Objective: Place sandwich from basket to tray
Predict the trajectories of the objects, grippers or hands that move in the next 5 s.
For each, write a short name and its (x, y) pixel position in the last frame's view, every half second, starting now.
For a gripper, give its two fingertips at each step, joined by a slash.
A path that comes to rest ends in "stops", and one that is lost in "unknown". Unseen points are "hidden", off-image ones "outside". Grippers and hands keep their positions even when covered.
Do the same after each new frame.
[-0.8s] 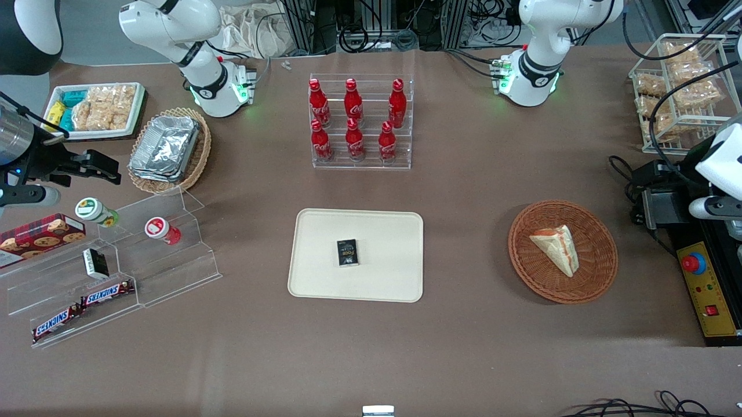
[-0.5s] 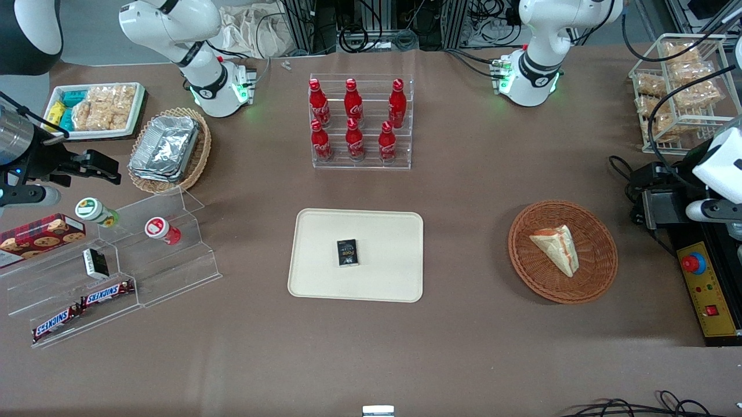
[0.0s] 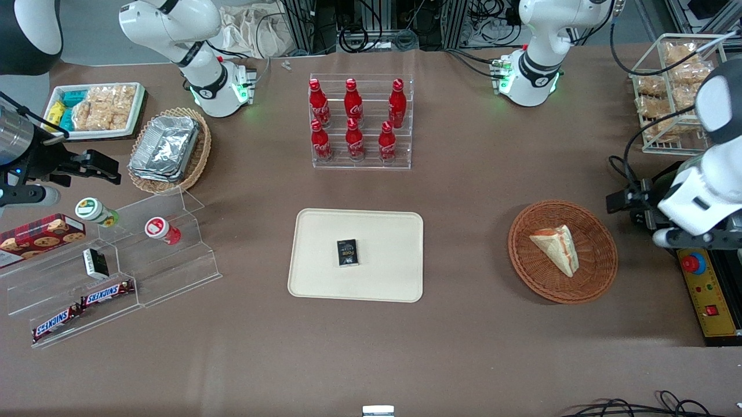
wrapped triangular sandwich: (558, 248) (558, 248) (558, 248) (558, 248) (564, 239) (574, 228) (582, 217) (531, 215) (454, 228) (418, 239) (404, 242)
gripper: (608, 216)/(651, 217) (579, 232)/(615, 228) (564, 244)/(591, 232) (559, 254)/(581, 238) (556, 255)/(574, 241) (564, 241)/(569, 238) (588, 217)/(593, 213) (538, 209)/(545, 206) (448, 223)/(454, 222) (410, 237)/(415, 237) (399, 240)/(405, 241)

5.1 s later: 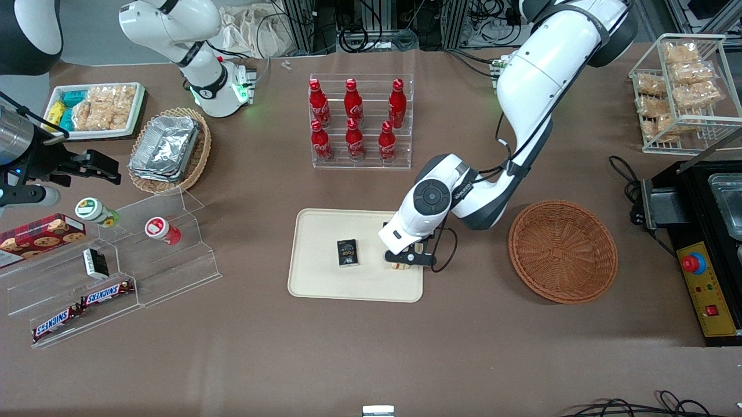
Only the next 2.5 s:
gripper: (398, 241)/(407, 242) (390, 241)/(420, 243) (430, 239)/(466, 235) (528, 205)/(572, 205) (594, 194)/(643, 188) (621, 187)/(669, 184)

